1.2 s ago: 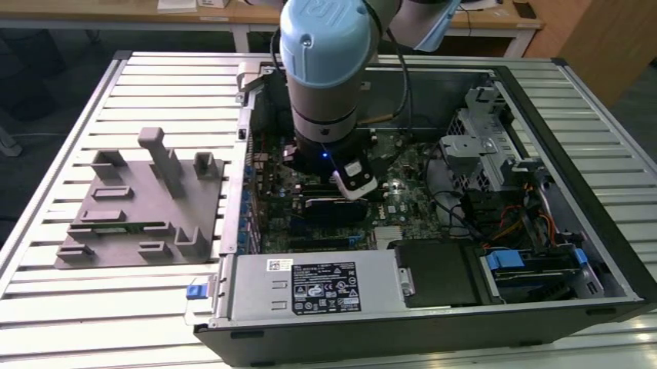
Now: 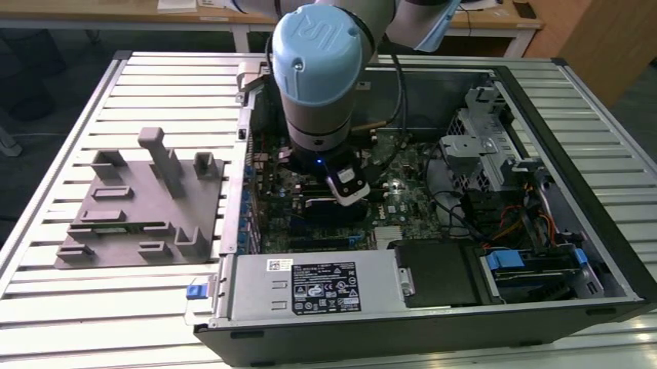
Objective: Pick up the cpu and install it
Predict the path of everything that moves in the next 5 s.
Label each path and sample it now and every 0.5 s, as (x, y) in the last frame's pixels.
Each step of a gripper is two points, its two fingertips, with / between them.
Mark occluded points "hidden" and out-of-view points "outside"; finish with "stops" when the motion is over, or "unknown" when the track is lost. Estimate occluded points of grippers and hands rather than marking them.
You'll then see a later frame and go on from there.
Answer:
gripper: (321, 177)/(321, 177) (321, 178)/(320, 178) (320, 177)/(320, 177) (321, 173)/(320, 173) (321, 166)/(321, 166) (322, 167)/(321, 167) (325, 170)/(325, 170) (331, 172)/(331, 172) (334, 171)/(333, 171) (336, 167)/(335, 167) (338, 165)/(338, 165)

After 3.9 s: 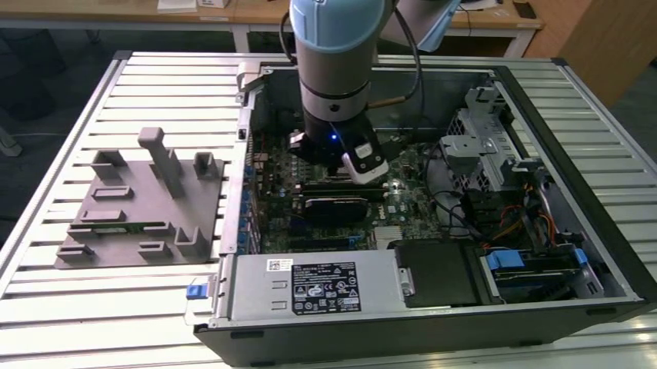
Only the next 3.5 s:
gripper: (333, 171)/(333, 171) (335, 168)/(335, 168) (338, 165)/(337, 165) (341, 162)/(341, 162) (345, 160)/(344, 160) (349, 159)/(349, 159) stops

